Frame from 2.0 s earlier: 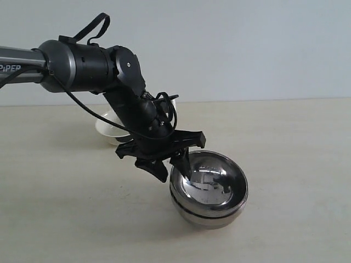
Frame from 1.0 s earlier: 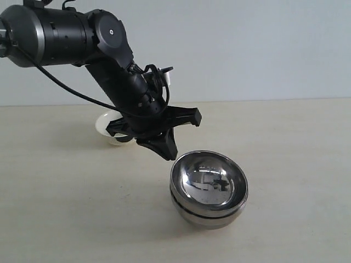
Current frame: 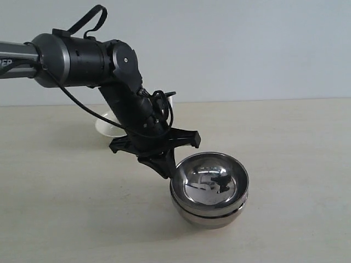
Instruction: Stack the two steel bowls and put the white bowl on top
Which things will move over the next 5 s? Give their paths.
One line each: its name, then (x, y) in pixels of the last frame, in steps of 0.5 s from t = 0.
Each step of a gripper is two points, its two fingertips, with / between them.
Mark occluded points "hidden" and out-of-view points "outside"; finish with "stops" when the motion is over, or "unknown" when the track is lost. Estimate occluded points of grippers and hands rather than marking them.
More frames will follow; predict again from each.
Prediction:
white bowl: (121, 127) (121, 127) (121, 127) (121, 127) (121, 127) (121, 127) (121, 127) (122, 126) (126, 124) (130, 122) (131, 121)
robot's left gripper: (174, 178)/(176, 178) (166, 170)/(168, 170) (129, 148)/(131, 149) (111, 136)/(113, 136) (127, 140)/(129, 140) (105, 126)/(136, 136) (97, 123)/(121, 137) (106, 134)/(122, 151) (103, 136)/(118, 154) (119, 129)/(128, 151) (117, 125)/(123, 147)

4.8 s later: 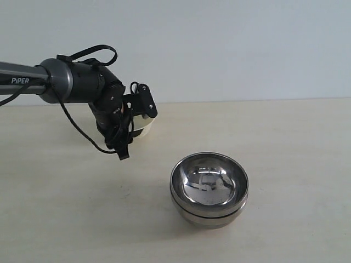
white bowl: (131, 121) (131, 121) (130, 121) (129, 121) (120, 121) (105, 121) (97, 124) (96, 130) (95, 137) (113, 134) (145, 130)
robot's left gripper: (118, 127)/(124, 148) (122, 119)/(128, 140) (124, 119)/(130, 140) (126, 129)/(131, 150) (128, 135)/(129, 139) (113, 142)/(114, 144) (86, 154)/(87, 156) (50, 191)/(51, 193) (86, 184)/(87, 186) (102, 175)/(103, 177) (148, 154)/(149, 156)

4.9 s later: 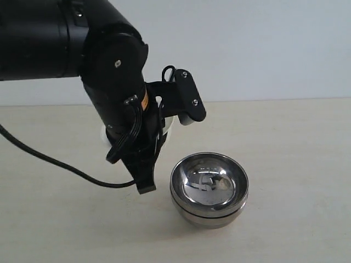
white bowl: (138, 128) (174, 135) (194, 147) (202, 158) (205, 165) (205, 173) (206, 180) (208, 181) stops
robot's left gripper: (144, 156)/(145, 159) (181, 165)/(181, 167) (200, 172)/(201, 174) (212, 182)/(213, 185) (217, 191)/(218, 194) (216, 202)/(216, 204) (215, 202)/(216, 204) (214, 187)/(221, 210) (208, 176)/(215, 198) (207, 153)/(213, 167) (176, 169)/(177, 172)

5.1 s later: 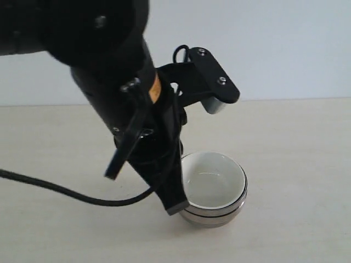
robot's left gripper: (168, 168)/(169, 171) (112, 178)/(113, 181) (94, 200)/(96, 203) (83, 240)/(85, 242) (81, 238)/(83, 240) (29, 186)/(30, 188) outside outside outside outside outside

